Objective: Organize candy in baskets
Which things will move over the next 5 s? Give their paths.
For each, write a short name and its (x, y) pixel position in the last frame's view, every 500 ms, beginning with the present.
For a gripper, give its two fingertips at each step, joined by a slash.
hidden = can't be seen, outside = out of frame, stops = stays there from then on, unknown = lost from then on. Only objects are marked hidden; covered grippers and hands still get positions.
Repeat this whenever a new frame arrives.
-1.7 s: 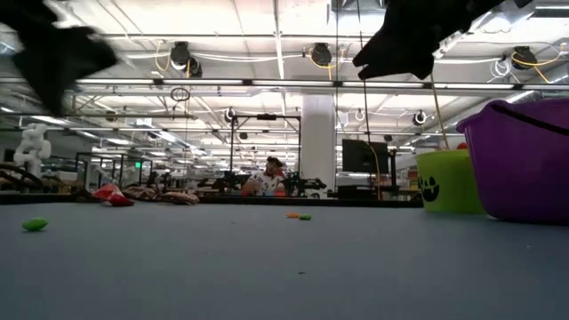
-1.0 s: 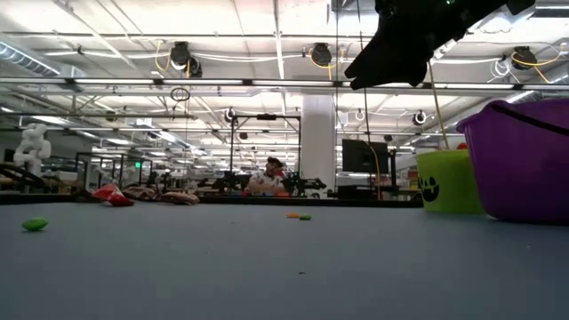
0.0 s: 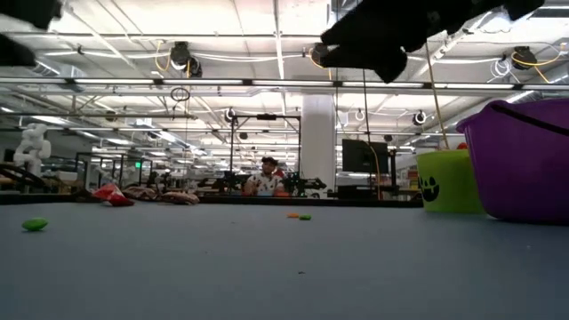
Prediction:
orange and silver candy packet: hidden hidden hidden (218, 32) (263, 34) (307, 36) (367, 56) (426, 97) (444, 123) (449, 134) (453, 146)
robot's left gripper: outside (133, 37)/(119, 30) (217, 17)/(210, 10) (222, 19)/(216, 12) (220, 21)/outside (217, 59)/(204, 42) (240, 71)/(241, 55) (244, 74)/(246, 59) stops
robot's right gripper: (324, 44)/(324, 63) outside/(266, 39) outside/(219, 27) outside/(216, 13) (215, 3)/(216, 11) (274, 34)/(274, 38) (370, 36)/(370, 38) (429, 93)/(431, 92) (452, 124)/(454, 123) (451, 142)/(458, 137) (427, 124)/(439, 120)

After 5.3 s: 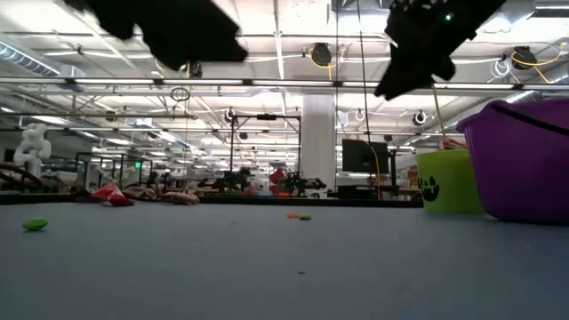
orange candy packet: hidden hidden hidden hidden hidden (186, 52) (293, 14) (312, 13) (315, 14) (361, 12) (410, 68)
robot's left gripper: (243, 54)/(232, 30) outside outside outside outside (215, 62)/(211, 57) (311, 7)/outside (313, 10)/(315, 2) (304, 33)/(306, 8) (277, 89)/(270, 75) (275, 103)/(273, 92)
robot's right gripper: (378, 96)/(388, 99) (359, 70)/(363, 82) (354, 65)/(354, 83) (361, 47)/(359, 70) (357, 26)/(354, 53) outside/(336, 1) outside/(307, 17) outside outside outside (398, 63)/(399, 63)

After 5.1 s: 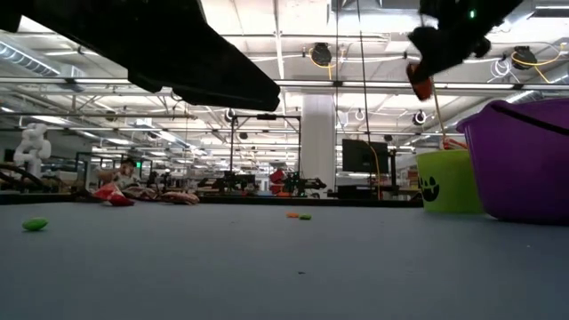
orange candy packet: (420, 81) (449, 122) (455, 144) hidden (449, 147) stops
red candy packet: (112, 196) (112, 196) (112, 196) (112, 196) (112, 196) (112, 196) (112, 196) (112, 196) (122, 191) (170, 169) (258, 102)
robot's left gripper: (275, 103)/(273, 91) (275, 103)/(273, 92) (275, 103)/(273, 92) (275, 103)/(273, 92) (276, 95)/(274, 82) (217, 91)/(220, 88) (149, 151)/(158, 158) (118, 163)/(133, 171) (101, 193)/(112, 201) (136, 183)/(137, 184) (255, 105)/(255, 104)
robot's right gripper: (411, 79)/(413, 79) (444, 122)/(447, 121) (452, 155)/(454, 153) (450, 162)/(458, 156) (429, 110)/(439, 110) (396, 95)/(401, 100) (373, 90)/(374, 94) (368, 116)/(367, 116) (358, 138)/(356, 137) (357, 144)/(356, 144) (342, 114)/(340, 121)

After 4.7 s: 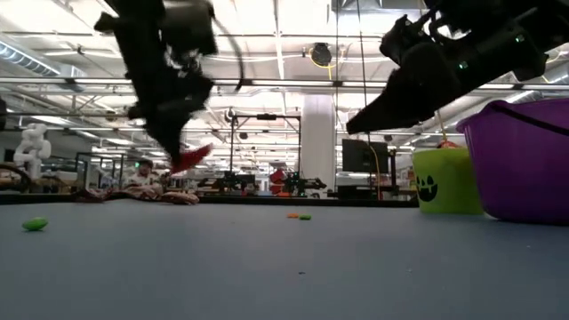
red candy packet: (189, 160) (303, 63) (334, 79) (344, 76) (384, 61) (546, 3) hidden hidden hidden hidden hidden
robot's left gripper: (178, 163)/(179, 163) (288, 80)/(288, 79) (320, 102)/(321, 102) (324, 94)/(324, 94) (325, 93)/(328, 84) (316, 109)/(319, 97) (316, 108)/(321, 95) (316, 113)/(322, 99) (304, 95)/(312, 83) (219, 146)/(226, 148) (177, 171)/(181, 176)
robot's right gripper: (348, 128)/(348, 132) (337, 83)/(331, 96) (351, 55)/(332, 72) (345, 74)/(344, 75) (376, 65)/(375, 66) outside outside outside outside (492, 56)/(480, 59) (480, 64)/(469, 64)

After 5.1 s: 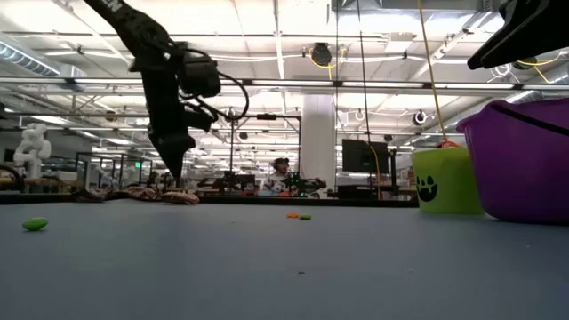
brown candy packet: (180, 198) (179, 198) (180, 196) (194, 184) (254, 108) (322, 30) (354, 20) (358, 24) (366, 21) (430, 44) (502, 85)
robot's left gripper: (174, 172)/(177, 178) (173, 175)/(176, 179) (168, 200)/(169, 206) (181, 197)/(181, 197) (248, 123)/(248, 123) (329, 40)/(330, 38) (362, 34)/(363, 31) (363, 34)/(364, 32) (359, 57)/(363, 47) (332, 130)/(336, 122) (333, 126)/(339, 118)
robot's right gripper: (483, 65)/(471, 66) (482, 63)/(471, 65) (482, 63)/(471, 65) (482, 63)/(471, 65) (472, 61)/(463, 64) (429, 34)/(423, 42) (373, 19)/(371, 26) (349, 6)/(348, 12) (352, 9)/(351, 11) (417, 28)/(415, 31) (508, 88)/(507, 90)

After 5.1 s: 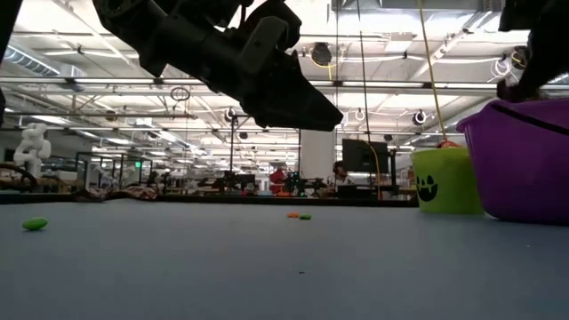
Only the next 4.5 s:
brown chocolate bar: (92, 196) (92, 196) (92, 196) (92, 196) (92, 196) (99, 192) (116, 185) (189, 156) (294, 84) (337, 48)
robot's left gripper: (333, 126)/(339, 118) (296, 110)/(304, 107) (170, 146)/(180, 151) (104, 171)/(115, 182) (83, 190)/(93, 202) (86, 197)/(88, 200) (108, 186)/(109, 188) (191, 163)/(193, 163) (292, 74)/(292, 72) (334, 40)/(334, 37)
robot's right gripper: (516, 98)/(514, 100) (488, 65)/(478, 81) (446, 42)/(429, 55) (445, 61)/(427, 71) (445, 60)/(427, 71) (445, 61)/(428, 71) (446, 64)/(430, 76) (435, 70)/(426, 81) (406, 73)/(395, 79) (376, 27)/(361, 41)

